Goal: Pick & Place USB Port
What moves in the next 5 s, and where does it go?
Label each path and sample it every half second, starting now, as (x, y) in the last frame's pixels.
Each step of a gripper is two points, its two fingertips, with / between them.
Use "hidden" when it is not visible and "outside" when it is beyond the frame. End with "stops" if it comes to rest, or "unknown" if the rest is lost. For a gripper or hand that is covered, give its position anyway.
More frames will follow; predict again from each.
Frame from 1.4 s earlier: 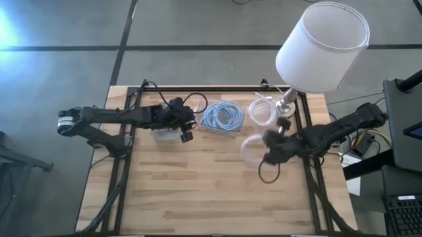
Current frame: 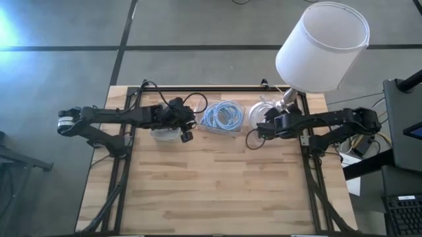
robot's left gripper: (195, 116)/(196, 121) (195, 116)/(196, 121) (194, 112)/(195, 117) (187, 110)/(188, 115) (170, 113)/(172, 118) (164, 119)/(166, 123) (164, 123)/(165, 128) stops
robot's right gripper: (277, 116)/(280, 114) (276, 119)/(280, 116) (265, 117)/(268, 114) (250, 137)/(250, 131) (258, 140)/(258, 134) (265, 140)/(264, 134) (267, 141)/(267, 135) (265, 143)/(264, 138) (265, 143)/(264, 138) (264, 138)/(265, 133) (264, 137)/(265, 133)

